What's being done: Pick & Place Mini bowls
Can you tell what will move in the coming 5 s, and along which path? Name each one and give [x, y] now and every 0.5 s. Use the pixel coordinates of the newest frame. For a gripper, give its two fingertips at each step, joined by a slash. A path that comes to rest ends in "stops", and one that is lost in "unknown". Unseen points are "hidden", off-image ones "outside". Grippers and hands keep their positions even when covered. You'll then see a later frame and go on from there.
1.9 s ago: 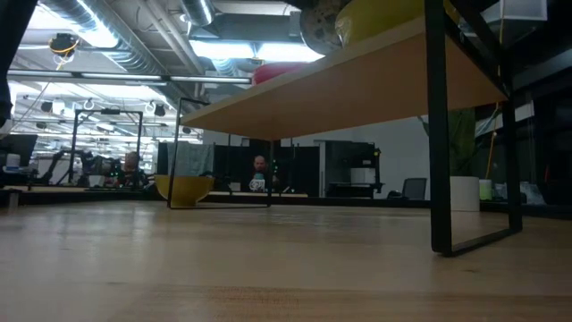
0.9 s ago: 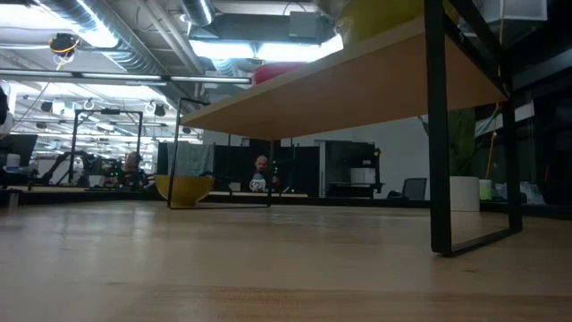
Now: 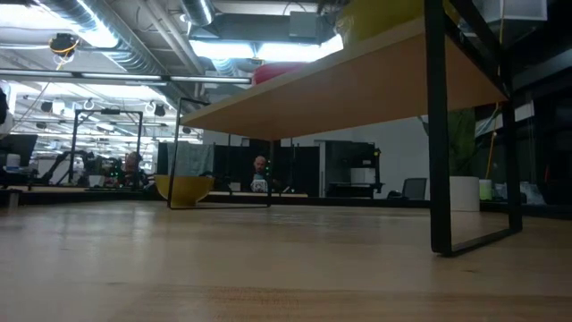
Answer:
speckled mini bowl: [380, 4] [382, 5] [384, 6] [386, 7] [388, 8] [390, 9] [390, 9] [391, 9] [395, 11] stops

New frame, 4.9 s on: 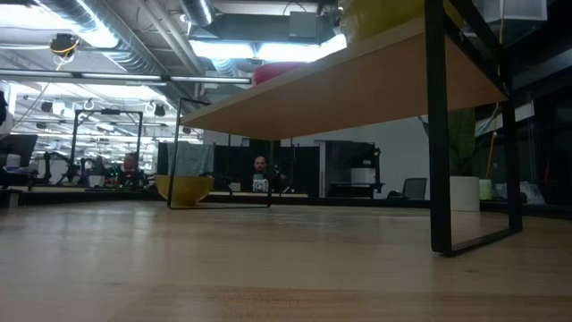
black robot gripper: outside outside outside outside outside outside outside outside outside [192, 36]/[199, 34] [187, 73]/[196, 70]

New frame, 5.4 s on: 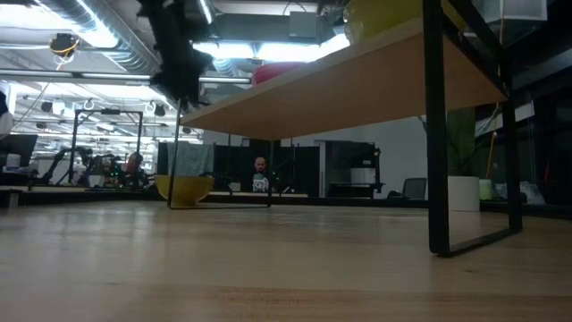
yellow mini bowl: [184, 190] [184, 190] [184, 190] [184, 190] [184, 190] [185, 190] [186, 182] [193, 145] [208, 80] [244, 9] [268, 2]
black robot gripper: [182, 113]/[197, 108] [173, 147]/[188, 145] [168, 160]/[183, 158] [163, 172]/[178, 171] [158, 185]/[173, 184] [160, 185]/[169, 184] [164, 175]/[168, 175] [173, 137]/[177, 135] [189, 76]/[192, 73] [224, 13]/[228, 10] outside

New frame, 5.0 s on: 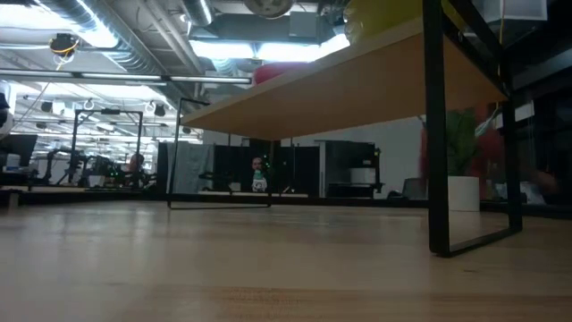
yellow mini bowl: [268, 2] [276, 1] [285, 0] [287, 0] [286, 0] [288, 0] [290, 0] hidden hidden hidden hidden

